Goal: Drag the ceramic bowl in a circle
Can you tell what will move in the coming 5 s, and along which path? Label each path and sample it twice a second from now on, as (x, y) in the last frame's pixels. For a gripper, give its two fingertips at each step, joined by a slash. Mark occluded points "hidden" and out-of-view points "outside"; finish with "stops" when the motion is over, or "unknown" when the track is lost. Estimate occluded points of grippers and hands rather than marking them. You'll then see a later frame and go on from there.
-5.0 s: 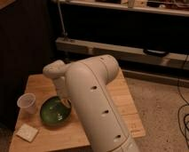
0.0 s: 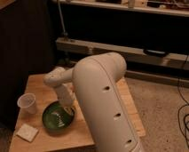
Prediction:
green ceramic bowl: (58, 117) (61, 114) (59, 113) (62, 112) (63, 109) (69, 107) (76, 111) (77, 122) (74, 132) (66, 135) (59, 132)
robot's right gripper: (71, 115)/(77, 113) (75, 110)/(80, 108) (72, 109)/(77, 107) (74, 110)/(79, 108) (74, 107)/(82, 104) (81, 106)/(86, 105) (92, 109)/(94, 108) (92, 121)/(94, 121) (91, 131)/(92, 130) (83, 130)/(84, 129) (75, 125)/(76, 125)

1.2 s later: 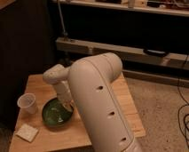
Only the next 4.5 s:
green ceramic bowl: (58, 113) (65, 111) (62, 107) (74, 107) (77, 114) (76, 126) (72, 135) (63, 135) (57, 130) (56, 123)
robot's right gripper: (70, 111)/(76, 109) (77, 107)/(82, 106) (72, 106)/(82, 103) (87, 107)/(89, 106) (92, 112)/(93, 111) (93, 127)/(94, 126) (88, 132)/(89, 131) (78, 128)/(80, 127) (72, 123)/(74, 123) (70, 114)/(71, 114)

